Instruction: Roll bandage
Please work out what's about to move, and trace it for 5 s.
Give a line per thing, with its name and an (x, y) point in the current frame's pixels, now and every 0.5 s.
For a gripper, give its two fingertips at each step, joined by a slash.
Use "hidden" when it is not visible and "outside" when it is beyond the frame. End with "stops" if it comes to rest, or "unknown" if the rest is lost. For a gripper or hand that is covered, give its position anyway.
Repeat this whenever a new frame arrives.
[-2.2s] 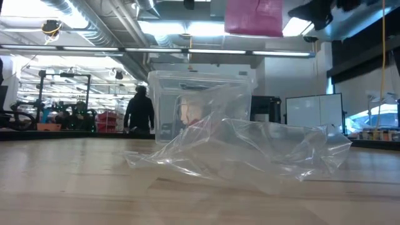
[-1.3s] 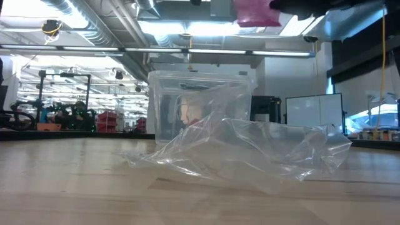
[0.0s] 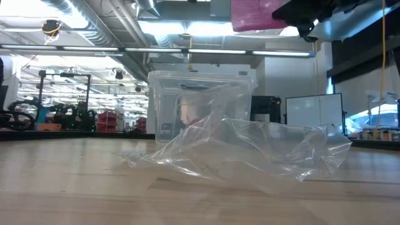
pink bandage: (258, 11) (255, 9) (255, 9) (254, 2) hidden (258, 1) (261, 6) (264, 11) (267, 34) (269, 43) (271, 52)
robot's left gripper: outside outside outside outside outside outside outside (243, 4)/(243, 4) (249, 29)/(250, 29) (247, 35)/(248, 36) (248, 44)/(249, 44)
robot's right gripper: (272, 17)/(270, 22) (271, 20)/(268, 27) (269, 19)/(269, 21) outside outside outside outside/(259, 1) (263, 9)/(261, 20) (262, 22)/(264, 36) (254, 47)/(259, 57) (263, 65)/(262, 73)

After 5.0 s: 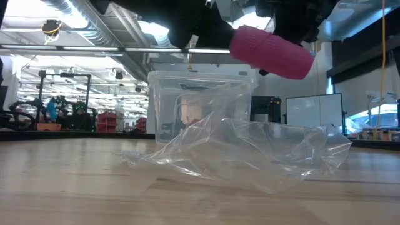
pink bandage: (271, 52) (285, 24) (269, 49) (270, 48) (270, 48) (271, 47) (272, 45) (274, 42) (274, 46) (269, 42) (265, 25)
robot's left gripper: (248, 44)/(249, 44) (256, 22)/(256, 22) (246, 45)/(247, 46) (249, 40)/(249, 40) (247, 43)/(248, 43) (247, 42)/(248, 43) (247, 42)/(248, 42) (249, 37)/(249, 38) (249, 37)/(250, 37) (257, 8)/(258, 8) outside
robot's right gripper: (263, 65)/(262, 73) (275, 33)/(257, 43) (251, 34)/(246, 39) (243, 61)/(239, 62) (265, 19)/(253, 30) (258, 24)/(248, 34) (249, 44)/(248, 44) (251, 55)/(247, 59) (283, 25)/(270, 38) (324, 38)/(310, 51) (304, 50)/(294, 58)

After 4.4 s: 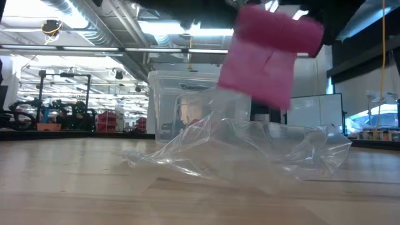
pink bandage: (270, 45) (266, 29) (263, 16) (265, 14) (263, 9) (264, 12) (266, 13) (269, 9) (265, 6) (270, 25) (273, 53)
robot's left gripper: (253, 23)/(254, 23) outside outside outside outside outside outside outside outside (255, 6)/(256, 6) (257, 46)/(258, 46)
robot's right gripper: (326, 44)/(312, 56) (305, 39)/(294, 49) (288, 53)/(282, 56) (283, 39)/(275, 45) (278, 31)/(277, 32) (279, 36)/(272, 45) (274, 37)/(271, 40) (289, 22)/(288, 22) outside outside (264, 51)/(263, 52)

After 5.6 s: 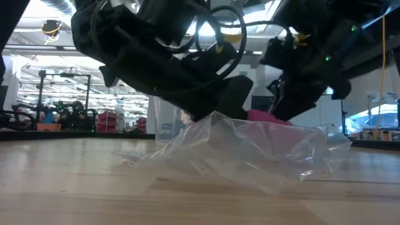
pink bandage: (271, 128) (274, 136) (277, 138) stops
robot's left gripper: (253, 125)/(254, 125) (246, 140)/(250, 141) (241, 91)/(247, 91) (255, 134)/(261, 132) stops
robot's right gripper: (266, 131)/(266, 131) (267, 140)/(267, 140) (266, 140)/(265, 139) (265, 139)/(264, 139) (267, 134)/(264, 133) (277, 107)/(270, 110) (279, 119)/(266, 123) (292, 155)/(272, 154) (290, 154)/(272, 153) (292, 148)/(274, 148) (280, 119)/(258, 126)

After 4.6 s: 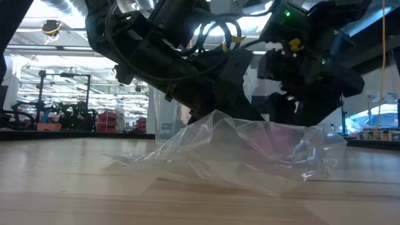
clear plastic bag: (238, 153) (238, 153) (238, 153) (238, 153) (238, 153) (238, 153) (238, 153) (238, 153) (238, 153) (238, 153) (222, 152)
robot's left gripper: (255, 135)/(260, 133) (255, 135)/(260, 133) (255, 135)/(260, 133) (255, 135)/(260, 133) (255, 135)/(260, 133) (255, 134)/(260, 133) (256, 132)/(261, 130) (236, 90)/(239, 87) (224, 78)/(228, 73) (159, 129)/(161, 127) (125, 151)/(126, 151)
robot's right gripper: (292, 140)/(272, 142) (285, 137)/(263, 140) (287, 160)/(266, 159) (284, 132)/(262, 137) (302, 108)/(276, 116) (286, 127)/(262, 132) (297, 152)/(270, 152) (296, 138)/(271, 139) (297, 78)/(274, 93) (272, 38)/(241, 63) (204, 153)/(189, 145)

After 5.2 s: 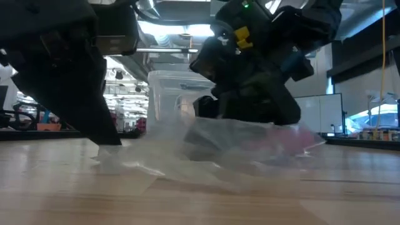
clear plastic bag: (212, 151) (204, 144) (196, 134) (185, 125) (172, 118) (166, 113) (165, 110) (155, 103) (152, 93) (164, 77) (176, 78)
robot's left gripper: (123, 151)/(124, 152) (122, 112)/(123, 111) (113, 70)/(118, 67) (105, 95)/(115, 80) (106, 92)/(116, 75) (134, 81)/(143, 63) (135, 84)/(145, 68) (143, 76)/(143, 75) (150, 50)/(150, 50) (161, 28)/(161, 29) (162, 45)/(162, 45)
robot's right gripper: (199, 177)/(185, 168) (191, 166)/(191, 165) (199, 122)/(198, 121) (186, 105)/(186, 105) (179, 99)/(179, 98) (177, 95)/(177, 95) (174, 91)/(174, 90) (171, 86)/(171, 86) (197, 32)/(191, 41) (193, 29)/(182, 43) (198, 3)/(179, 27)

